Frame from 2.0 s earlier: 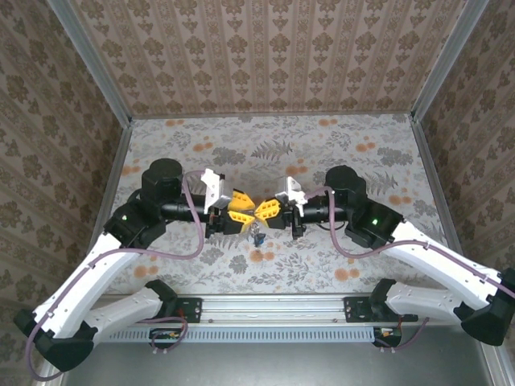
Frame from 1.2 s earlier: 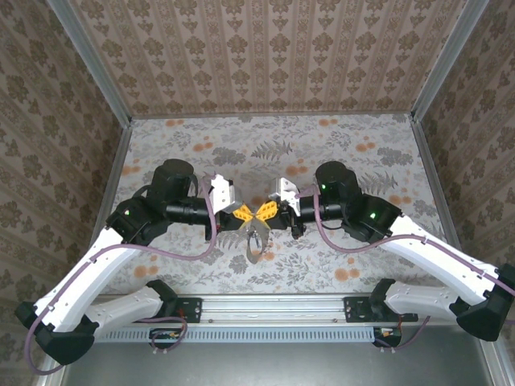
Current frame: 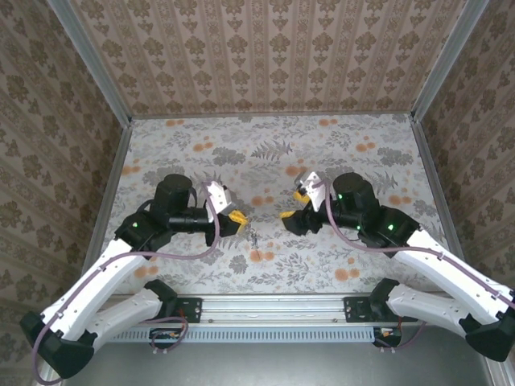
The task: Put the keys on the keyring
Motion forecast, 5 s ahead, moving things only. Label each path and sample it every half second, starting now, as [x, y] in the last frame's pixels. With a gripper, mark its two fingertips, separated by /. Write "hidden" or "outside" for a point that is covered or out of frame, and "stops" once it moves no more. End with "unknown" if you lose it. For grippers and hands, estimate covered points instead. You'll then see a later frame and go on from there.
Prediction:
metal keyring holder: [253, 238] [249, 233] [246, 232] [244, 232] [244, 232] [244, 232] [246, 233] [250, 236] [251, 238] [249, 238] [246, 237]
key with green tag: hidden [303, 228] [303, 228] [303, 228] [301, 226] [292, 220] [279, 218] [263, 224] [253, 226] [253, 226] [251, 220]
robot's left gripper: [246, 222]/[246, 222] [242, 215]/[242, 215] [237, 213]/[237, 213] [237, 213]/[237, 213] [237, 214]/[237, 214] [238, 214]/[238, 214] [238, 213]/[238, 213] [243, 215]/[243, 215] stops
robot's right gripper: [281, 214]/[294, 196] [302, 214]/[316, 213] [303, 223]/[313, 223] [302, 219]/[308, 219] [303, 219]/[305, 219] [302, 215]/[303, 215] [276, 213]/[276, 213] [264, 218]/[264, 217] [252, 220]/[252, 220] [253, 215]/[253, 215] [253, 215]/[253, 214]

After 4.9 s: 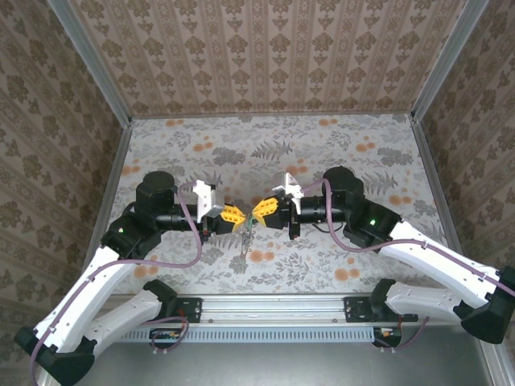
robot's right gripper: [253, 214]/[254, 213] [253, 216]/[253, 215] [254, 217]/[254, 216] [253, 216]/[253, 216] [251, 215]/[251, 214] [249, 214]/[249, 213] [248, 212]/[248, 212] [246, 210]/[246, 209] [249, 211]/[250, 210] [255, 209]/[255, 208] [252, 232]/[252, 231]

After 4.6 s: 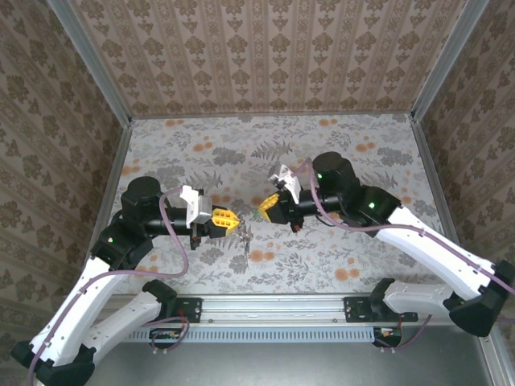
key with green tag: [257, 213] [255, 218] [253, 223] [251, 226] [250, 226] [247, 223] stops
robot's right gripper: [259, 211]/[259, 211] [251, 233]/[251, 232] [257, 222]/[257, 221] [254, 219]/[254, 218] [251, 221]/[251, 220] [249, 216]/[249, 215] stops

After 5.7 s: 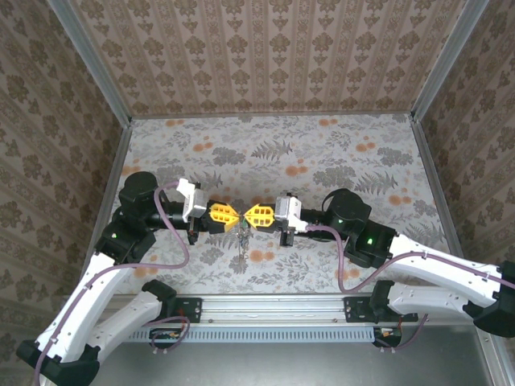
metal keyring holder: [242, 239] [242, 234] [240, 223] [238, 219] stops
key with blue tag: [244, 240] [245, 236] [243, 223] [242, 220] [237, 222] [240, 221] [241, 222] [238, 223] [237, 224] [236, 222] [240, 220]
key with green tag: [245, 221] [264, 215] [295, 244] [307, 250] [312, 247] [313, 249] [311, 253] stops
robot's left gripper: [238, 218]/[238, 218] [237, 211]/[237, 211] [231, 201]/[231, 201] [228, 198]/[228, 198] stops
robot's right gripper: [246, 215]/[246, 214] [264, 209]/[264, 208] [297, 240]/[297, 240] [306, 247]/[307, 247] [314, 247]/[315, 247] [314, 245]/[323, 245] [305, 244]/[317, 242] [299, 248]/[309, 243] [303, 251]/[312, 246] stops

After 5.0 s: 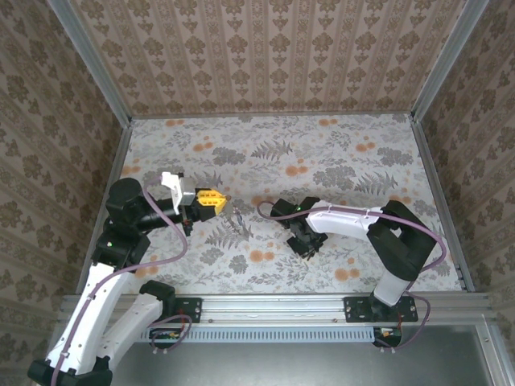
metal keyring holder: [237, 220] [235, 220] [234, 221] [235, 220] [240, 226] [241, 231] [239, 232] [242, 232] stops
key with blue tag: [240, 220] [238, 222] [236, 224] [237, 224] [243, 229] [244, 233] [242, 233] [244, 234] stops
key with green tag: [310, 255] hidden hidden hidden [276, 230] [267, 228] [262, 225] [261, 225] [253, 223] [248, 222] [248, 219]
robot's left gripper: [225, 199]/[225, 199] [224, 201]/[224, 201] [224, 200]/[224, 200] [227, 199]/[227, 199] [234, 208]/[234, 208] [235, 211]/[235, 211] [235, 211]/[235, 211] [235, 210]/[235, 210] [237, 215]/[237, 215] stops
robot's right gripper: [306, 252]/[311, 248] [309, 249]/[311, 248] [308, 241]/[308, 241] [290, 226]/[290, 225] [269, 222]/[269, 222] [264, 218]/[264, 218] [260, 216]/[260, 215] [259, 215]/[259, 215] [251, 211]/[251, 211] [245, 211]/[245, 210] [244, 211]/[244, 210]

